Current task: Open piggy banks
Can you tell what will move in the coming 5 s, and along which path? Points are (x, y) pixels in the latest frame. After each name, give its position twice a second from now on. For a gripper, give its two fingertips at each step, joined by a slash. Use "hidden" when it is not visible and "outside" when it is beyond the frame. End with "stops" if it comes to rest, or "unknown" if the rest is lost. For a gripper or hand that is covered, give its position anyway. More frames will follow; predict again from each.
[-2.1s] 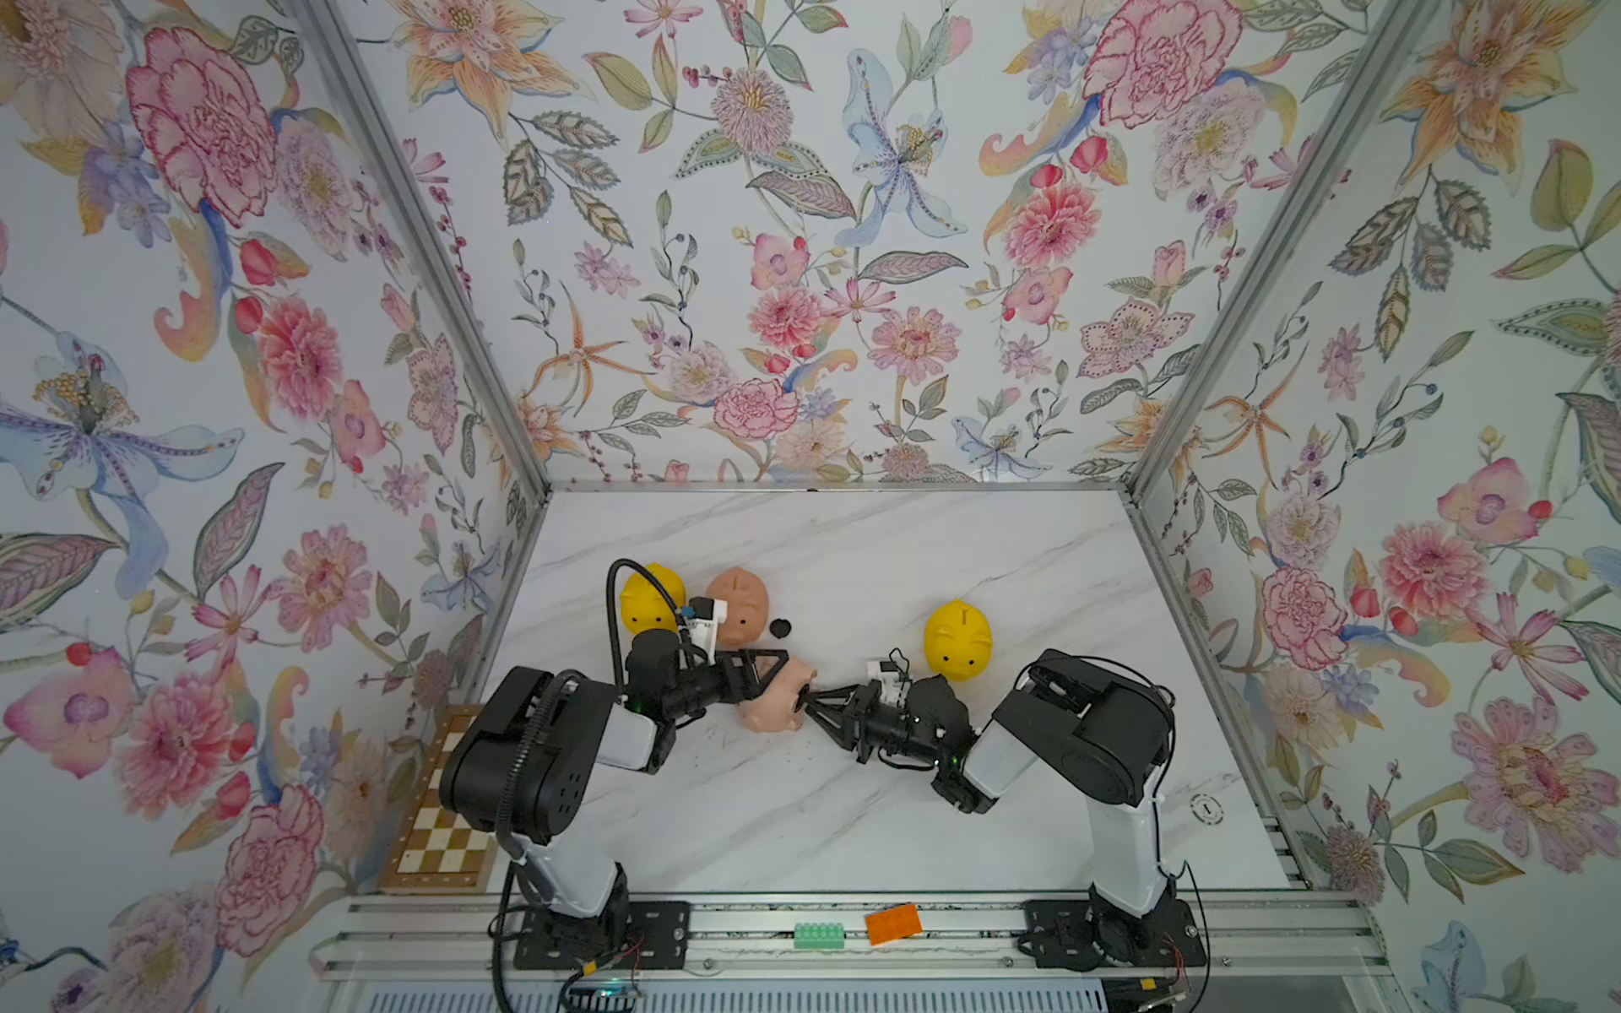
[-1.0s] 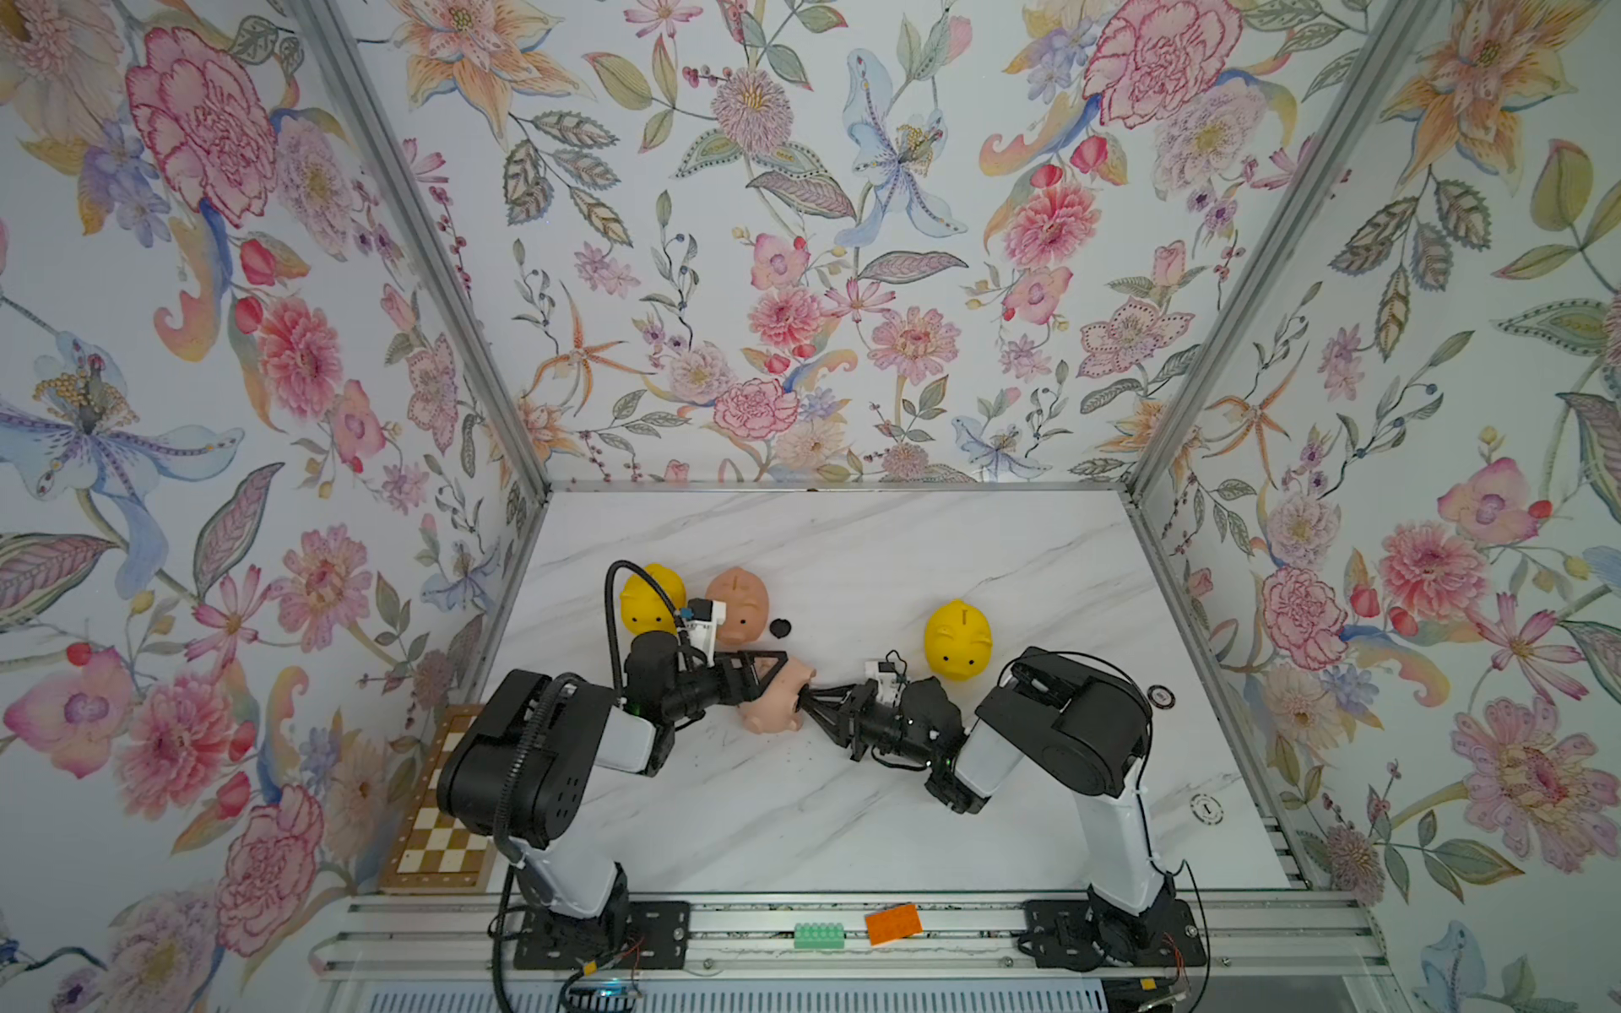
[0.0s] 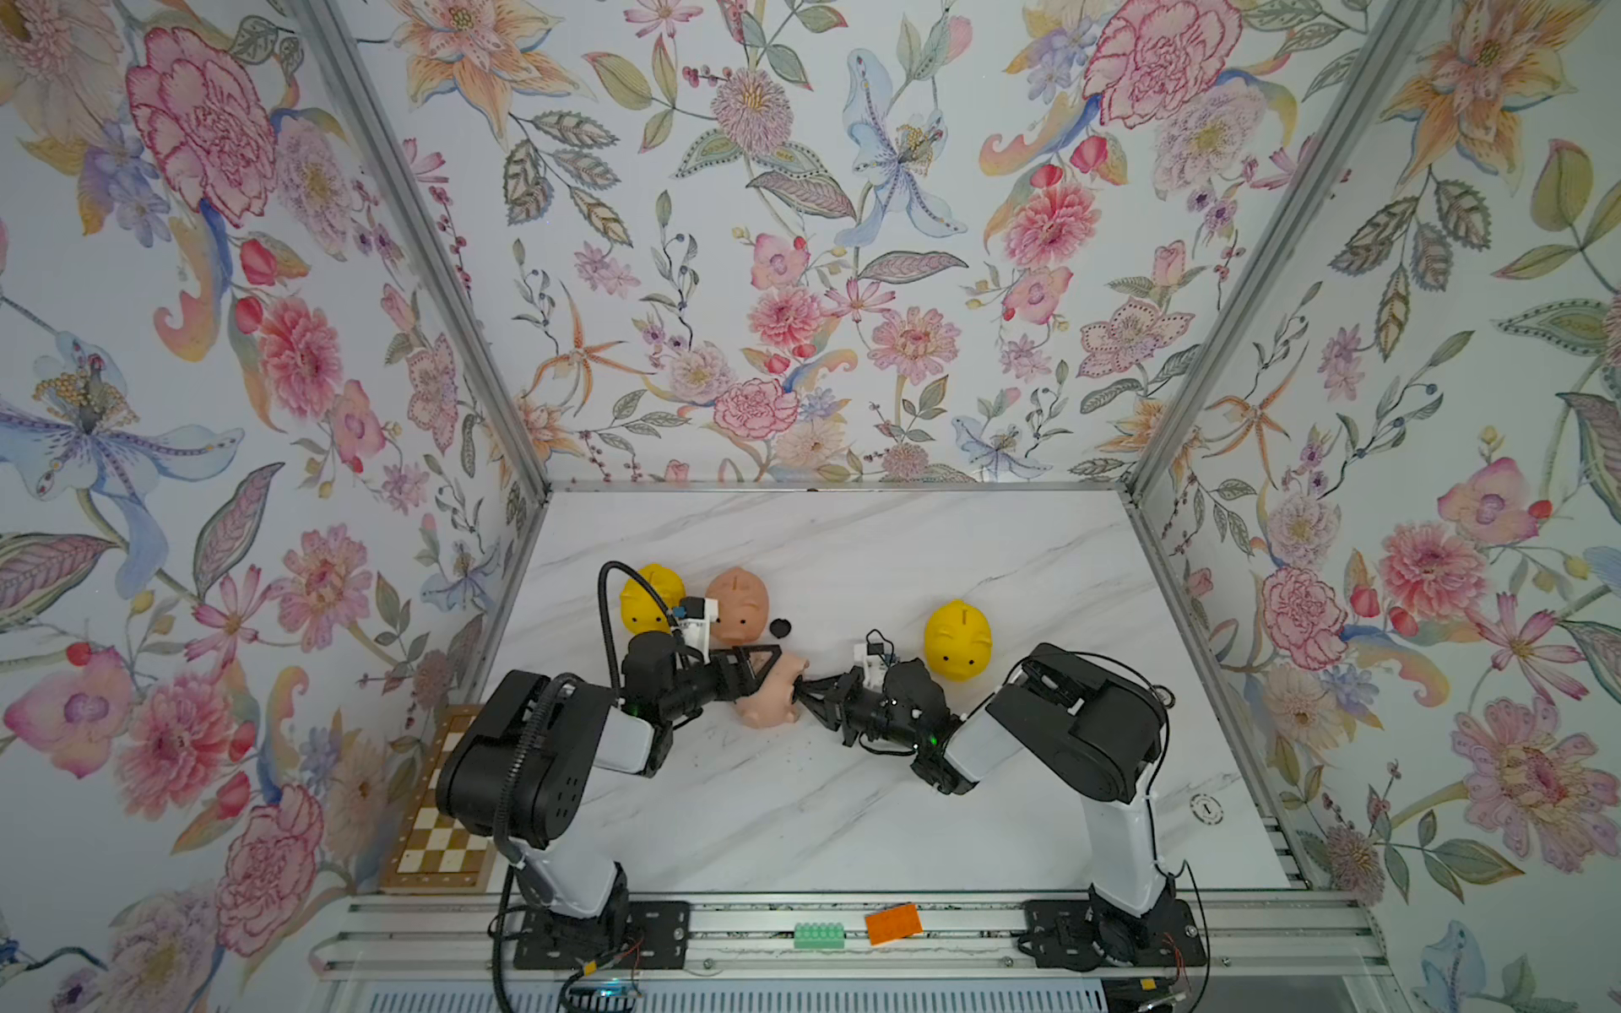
black round plug: (795, 689) (797, 690) (800, 691) (800, 691) (801, 692) (810, 688) (844, 663) (855, 650) stops
robot's right gripper: (793, 688)/(793, 689) (793, 688)/(794, 689) (796, 690)/(797, 691) (796, 691)/(797, 692) (799, 695)/(801, 695) (811, 694)/(813, 694) (840, 654)/(841, 654) (853, 648)/(855, 648) (847, 642)/(867, 640) (832, 658)/(877, 655) (801, 690)/(829, 693)

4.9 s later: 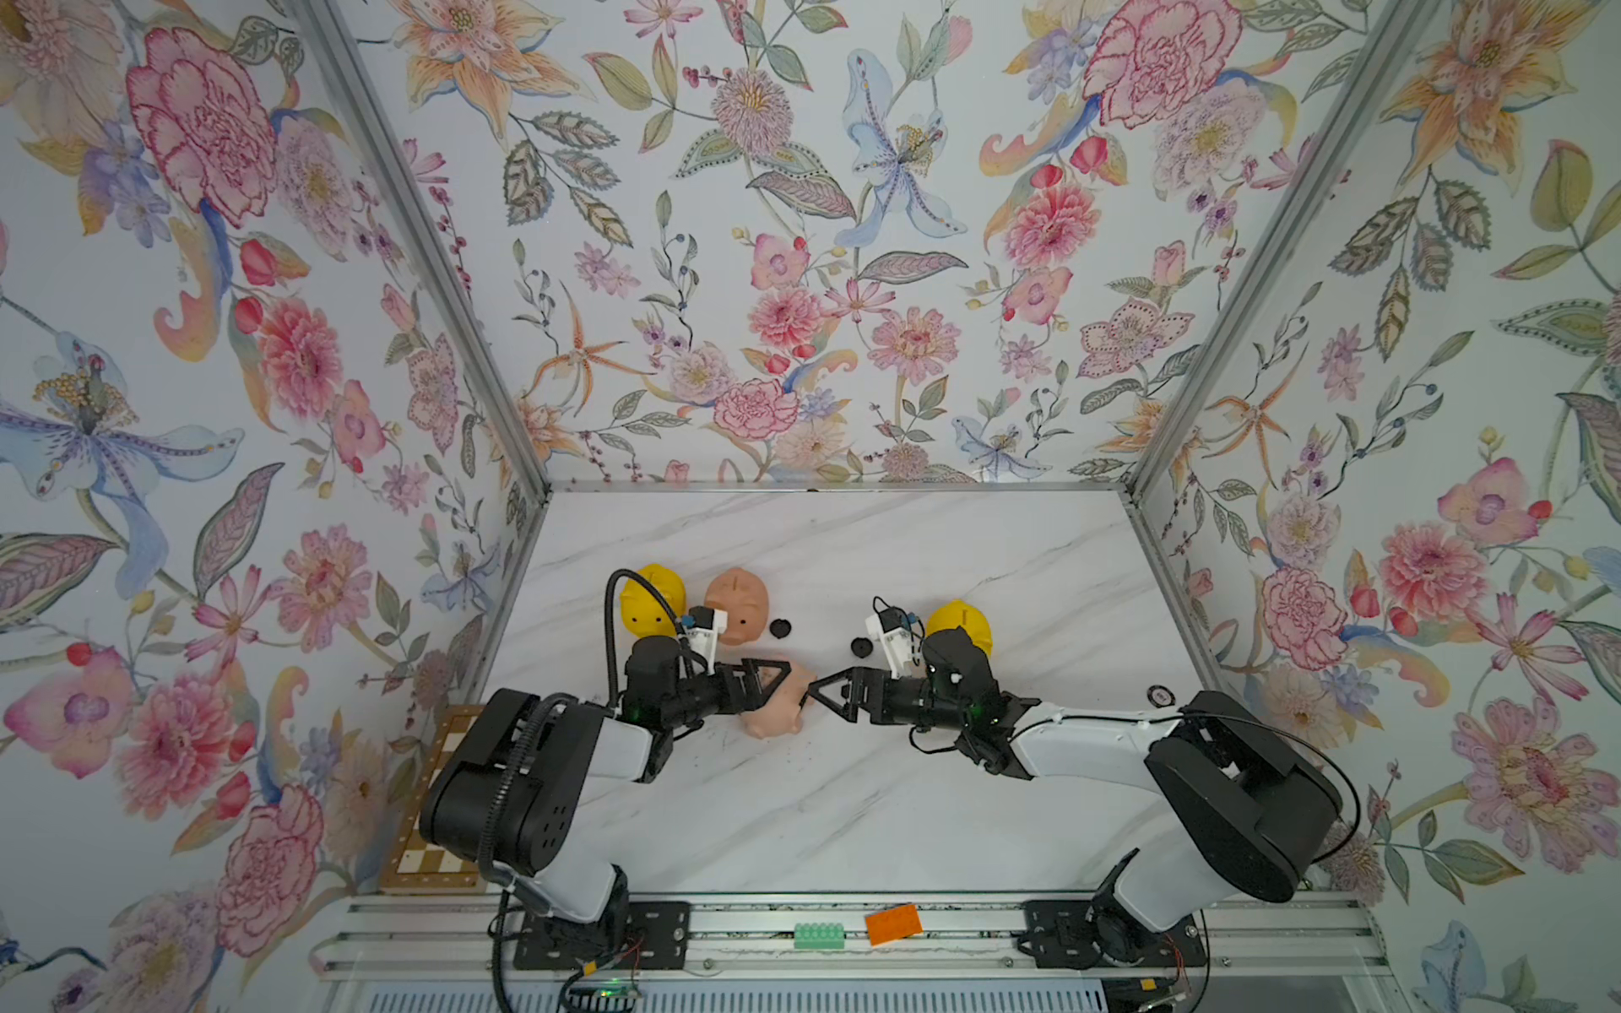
robot's left gripper: (755, 671)/(788, 668) (741, 674)/(778, 668) (730, 667)/(768, 661) (683, 669)/(729, 652) (694, 673)/(735, 656) (705, 686)/(741, 669) (712, 690)/(746, 672) (715, 687)/(748, 671) (717, 695)/(748, 677) (716, 694)/(747, 676) (698, 694)/(734, 673)
robot's right gripper: (811, 688)/(842, 692) (790, 698)/(808, 706) (780, 694)/(794, 704) (771, 687)/(787, 700) (776, 681)/(793, 699) (771, 690)/(790, 705) (769, 692)/(795, 699) (754, 692)/(774, 696) (749, 700)/(768, 708) stops

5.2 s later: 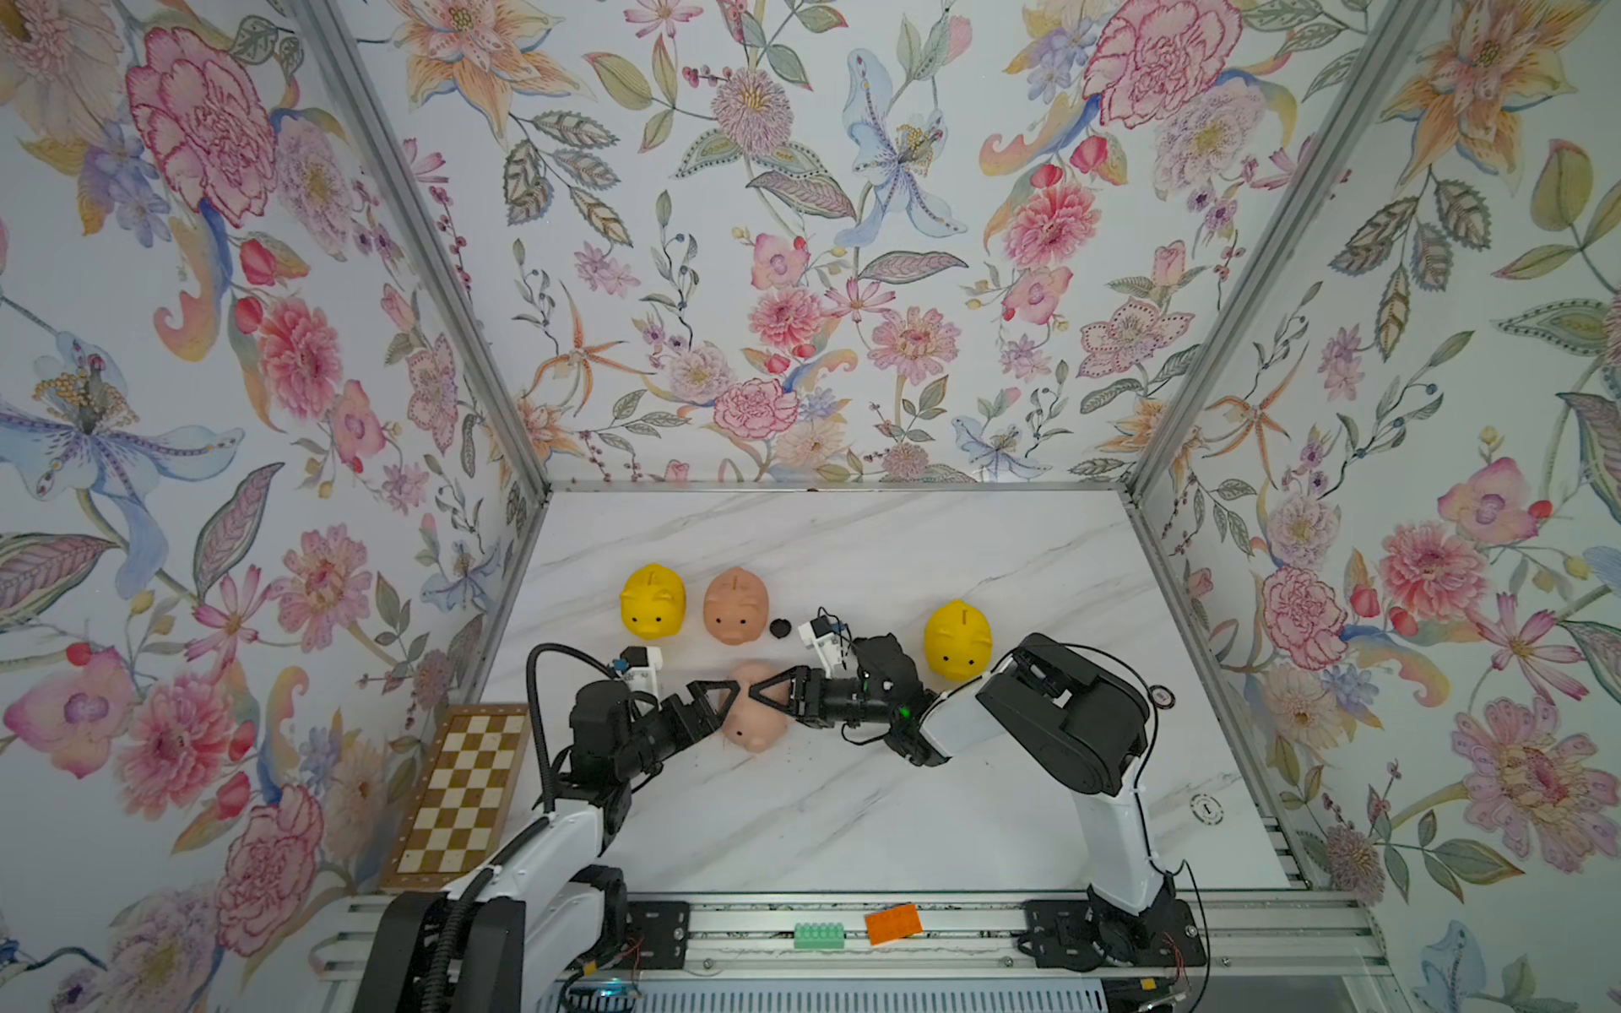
pink piggy bank: (755, 707) (757, 699) (757, 699) (757, 697) (757, 696) (766, 661) (776, 619) (786, 608) (810, 618) (817, 608) (823, 605)
robot's left gripper: (703, 706)/(735, 685) (709, 715)/(737, 695) (720, 707)/(739, 685) (725, 708)/(740, 689) (723, 706)/(738, 687) (727, 686)/(742, 668) (743, 604)/(775, 597) (752, 584)/(798, 587) (790, 594)/(839, 610) (795, 580)/(843, 594) (806, 585)/(854, 598)
robot's right gripper: (751, 692)/(767, 701) (756, 683)/(768, 694) (757, 682)/(768, 694) (758, 680)/(769, 693) (768, 673)/(784, 688) (797, 632)/(837, 633) (887, 601)/(944, 596) (957, 601)/(1018, 601) (969, 639)/(1028, 641) (972, 644)/(1029, 650) (974, 629)/(1029, 640)

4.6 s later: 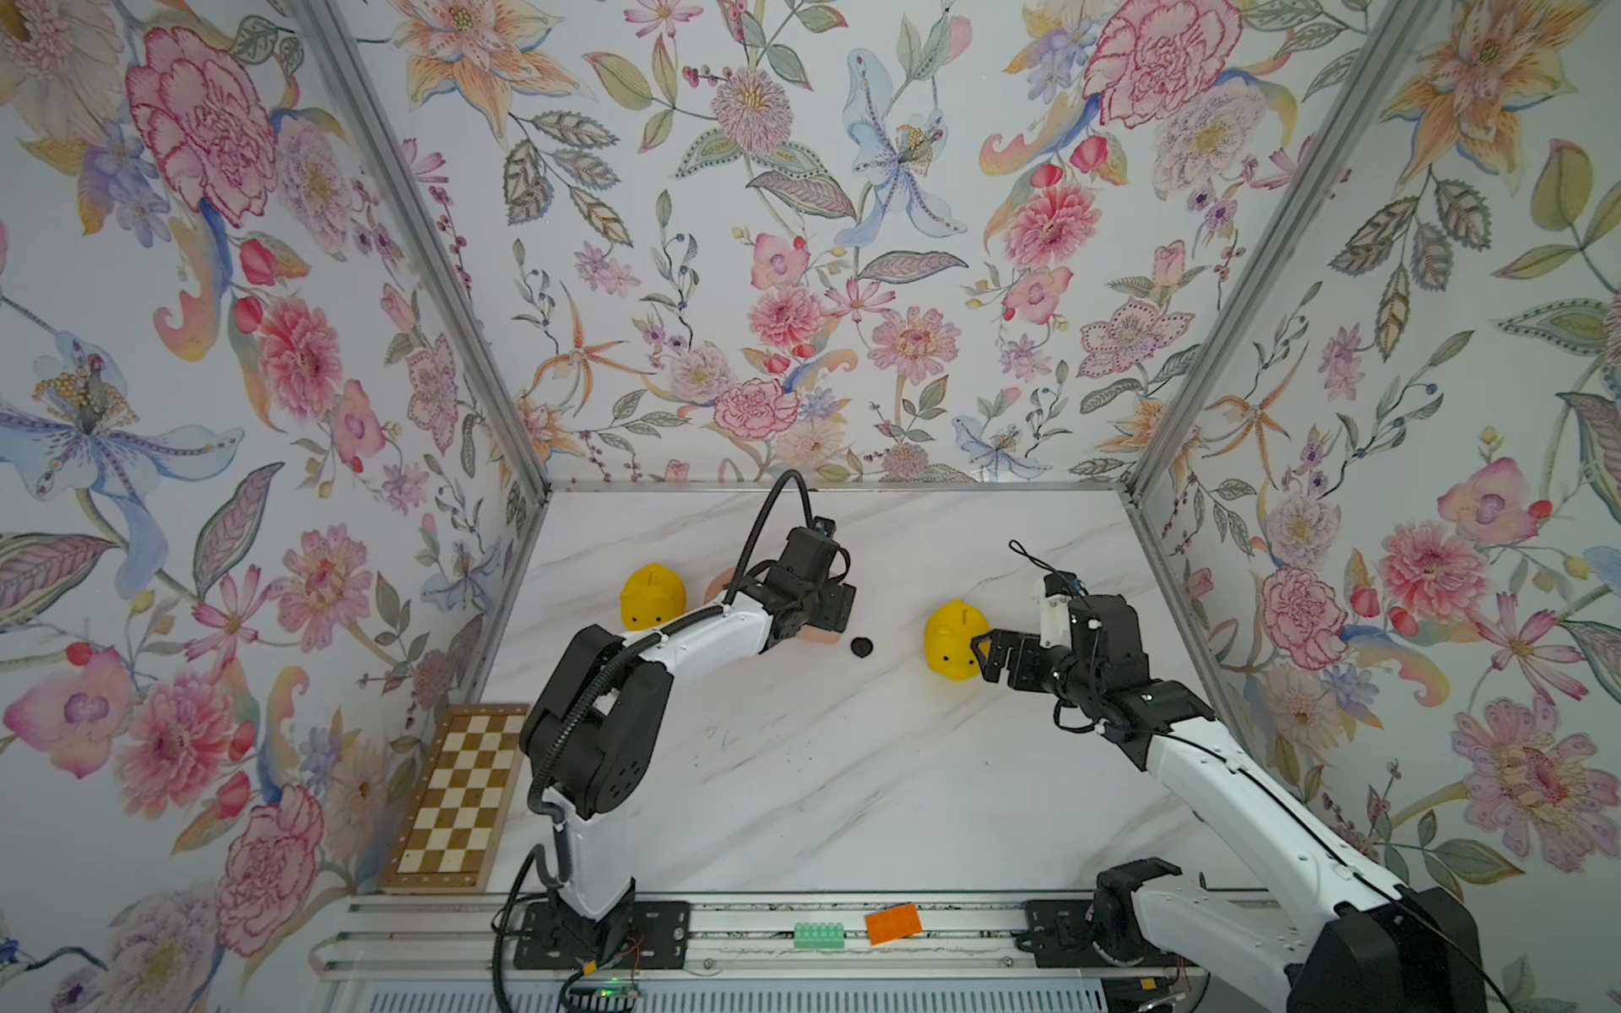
yellow piggy bank: (957, 641) (957, 641) (957, 641) (957, 641) (930, 659) (898, 677) (876, 687) (854, 696) stops
robot's left gripper: (797, 584)/(845, 598) (805, 585)/(856, 599) (802, 568)/(861, 583) (767, 603)/(829, 622) (751, 637)/(812, 658) (758, 649)/(816, 670) (781, 657)/(835, 683) (813, 657)/(868, 685) (824, 667)/(882, 695) stops
robot's right gripper: (974, 643)/(1030, 650) (972, 624)/(1027, 635) (966, 606)/(1019, 620) (954, 599)/(996, 617) (923, 615)/(963, 638) (857, 649)/(898, 676) (881, 608)/(923, 638) (916, 618)/(967, 640) (920, 638)/(970, 657) stops

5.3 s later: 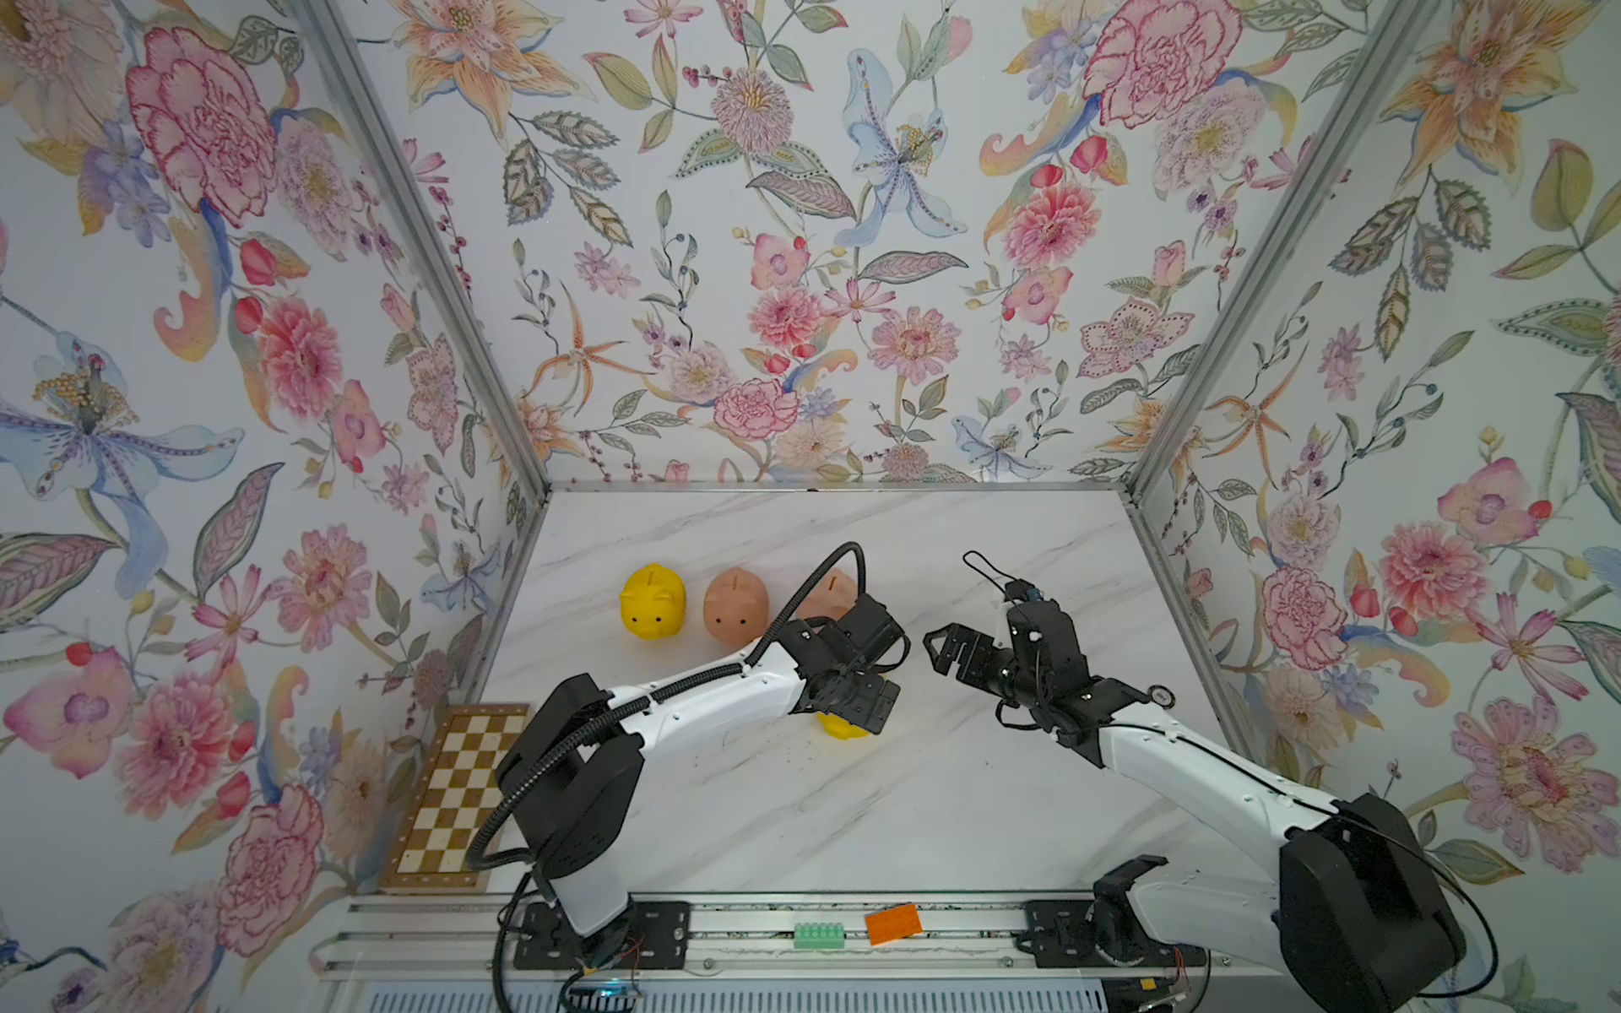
robot's left gripper: (821, 676)/(880, 706) (827, 680)/(881, 706) (830, 681)/(883, 698) (840, 675)/(901, 699) (830, 683)/(891, 713) (834, 691)/(886, 717) (818, 699)/(867, 708) (805, 716)/(851, 713) (802, 715)/(848, 712) (786, 719)/(836, 721) (773, 716)/(825, 719)
robot's right gripper: (927, 638)/(976, 658) (928, 637)/(977, 656) (929, 636)/(974, 647) (928, 640)/(973, 649) (930, 645)/(975, 654) (930, 650)/(976, 659) (924, 651)/(963, 655) (889, 676)/(919, 670) (883, 681)/(913, 676) (878, 686)/(908, 682) (871, 689)/(902, 685)

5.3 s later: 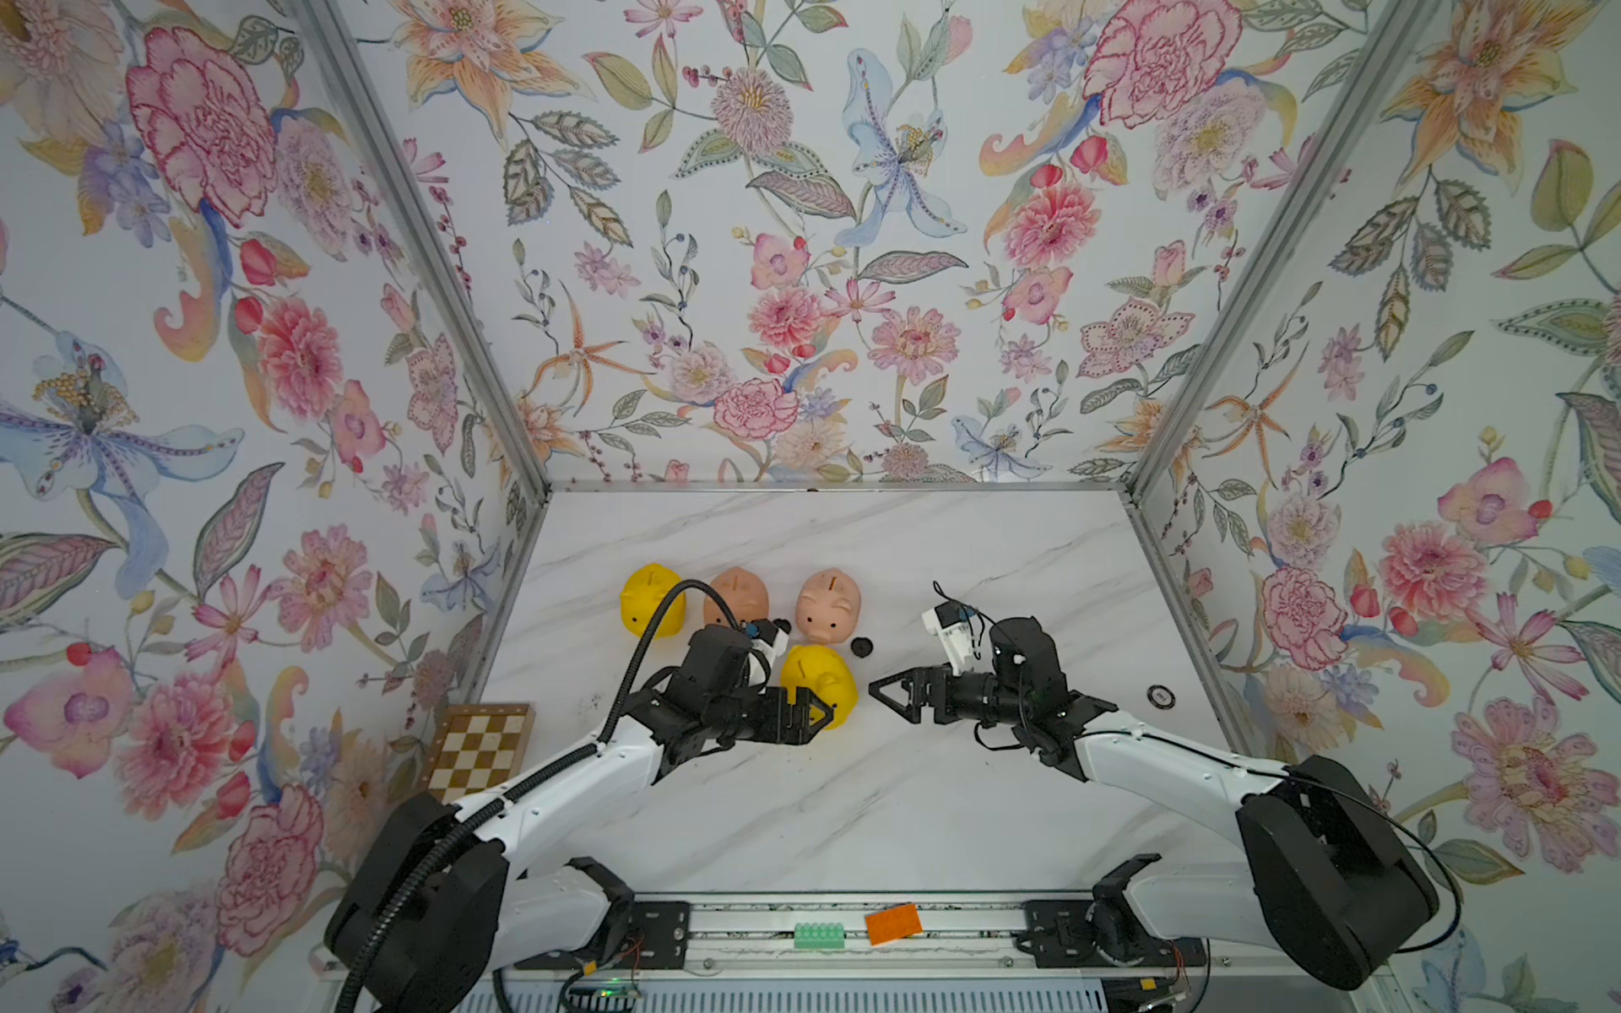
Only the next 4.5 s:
yellow piggy bank: (818, 689) (838, 678) (841, 679) (818, 702) (803, 719) (802, 722) (796, 724) (786, 725) (776, 727) (768, 727)
robot's left gripper: (782, 711)/(830, 713) (773, 702)/(823, 701) (772, 687)/(822, 681) (738, 687)/(794, 678) (735, 690)/(796, 688) (767, 678)/(834, 694) (775, 686)/(838, 712) (751, 691)/(813, 719) (739, 704)/(804, 729) (732, 711)/(792, 733)
robot's right gripper: (870, 689)/(901, 684) (868, 684)/(900, 682) (862, 646)/(892, 647) (821, 666)/(844, 662) (840, 681)/(860, 678) (880, 656)/(909, 660) (893, 657)/(924, 664) stops

